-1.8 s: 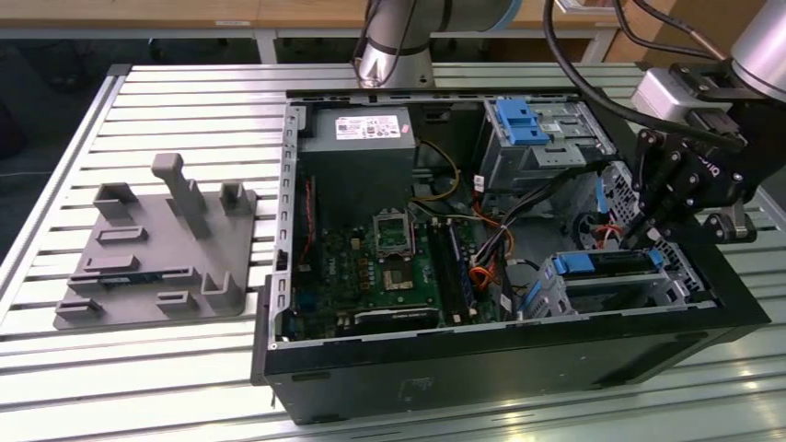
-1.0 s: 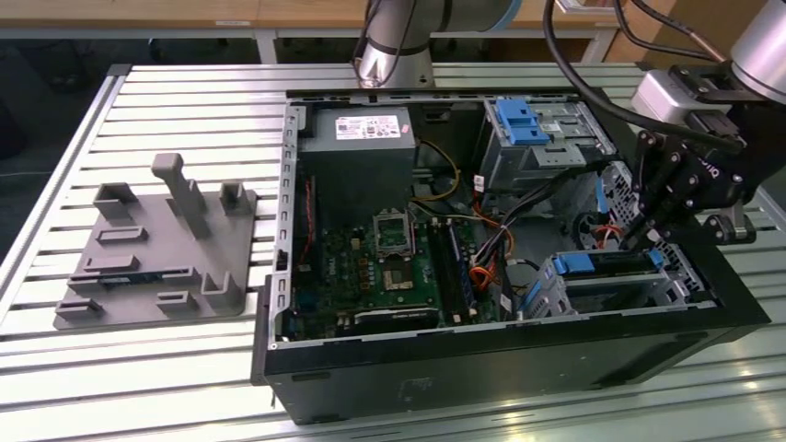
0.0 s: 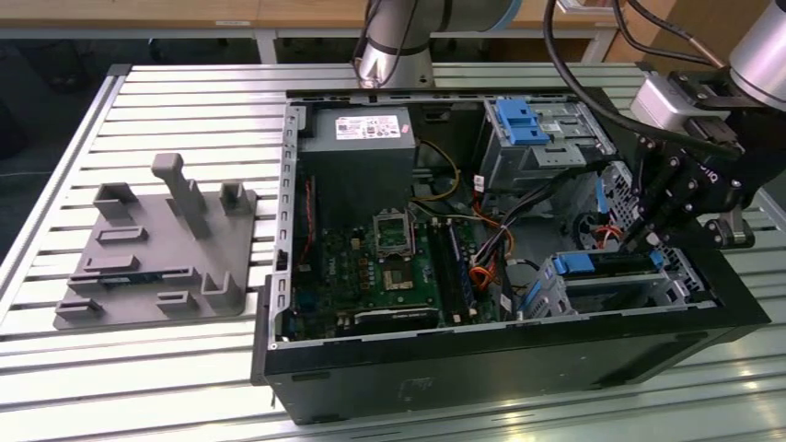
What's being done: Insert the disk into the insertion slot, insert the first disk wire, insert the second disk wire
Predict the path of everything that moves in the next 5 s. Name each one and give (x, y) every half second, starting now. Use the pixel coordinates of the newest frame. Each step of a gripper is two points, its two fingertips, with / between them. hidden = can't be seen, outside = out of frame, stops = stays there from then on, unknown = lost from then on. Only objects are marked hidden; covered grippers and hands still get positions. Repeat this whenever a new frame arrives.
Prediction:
gripper: (633, 247)/(636, 252) (632, 248)/(636, 254) (633, 249)/(636, 254) (633, 250)/(636, 255) (632, 251)/(636, 256) (632, 251)/(635, 257) (631, 253)/(634, 258) (630, 256)/(633, 261) (627, 249)/(637, 266) (634, 230)/(651, 257) (644, 212)/(662, 239)

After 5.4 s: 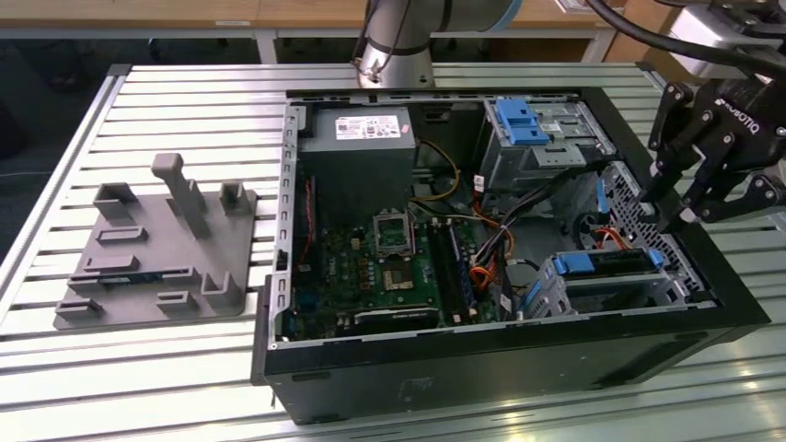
gripper: (649, 204)/(667, 231) (649, 204)/(667, 231) (649, 204)/(667, 231) (649, 204)/(667, 231) (643, 196)/(661, 222) (633, 186)/(650, 209) (623, 178)/(639, 199) (607, 178)/(622, 199) (591, 182)/(607, 201) (591, 186)/(608, 204) (592, 189)/(609, 206)

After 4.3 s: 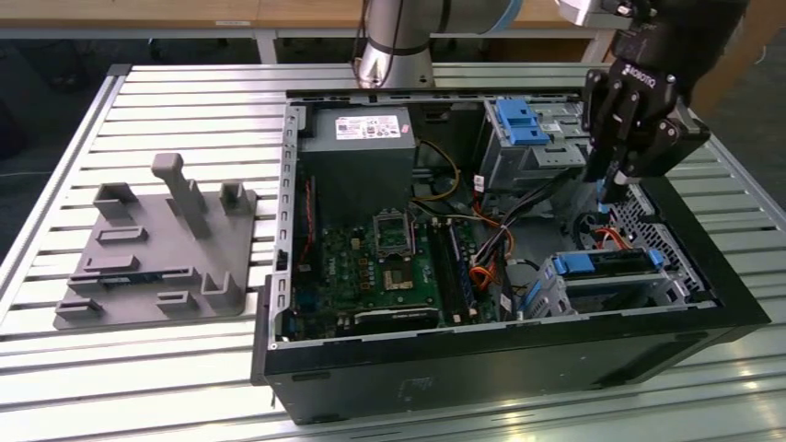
gripper: (590, 184)/(606, 202) (592, 188)/(609, 205) (591, 191)/(609, 208) (591, 193)/(609, 210) (592, 197)/(612, 212) (592, 198)/(613, 212) (588, 198)/(607, 211) (590, 203)/(604, 213) (590, 204)/(604, 214) (592, 206)/(604, 214) (595, 210)/(600, 213)

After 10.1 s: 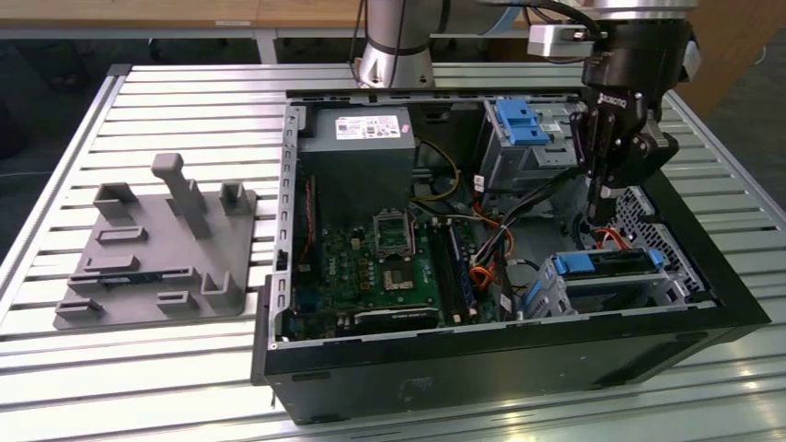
gripper: (596, 218)/(598, 220) (597, 218)/(600, 220) (601, 218)/(604, 220) (603, 219)/(605, 221) (602, 221)/(604, 223) (597, 220)/(600, 222) (599, 222)/(601, 225) (604, 225)/(606, 228) (605, 229)/(607, 231) (605, 232)/(607, 235) (606, 235)/(608, 238)

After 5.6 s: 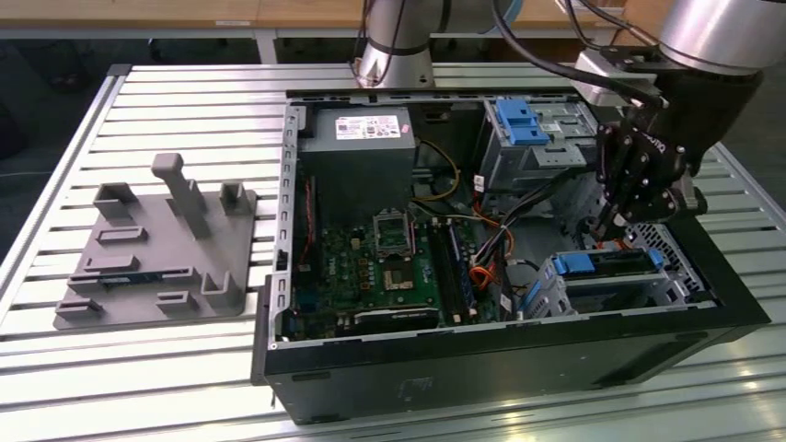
gripper: (604, 235)/(607, 238) (604, 236)/(606, 239) (606, 238)/(608, 242) (606, 239)/(608, 243) (607, 242)/(610, 245) (609, 244)/(611, 248) (610, 246)/(612, 250) stops

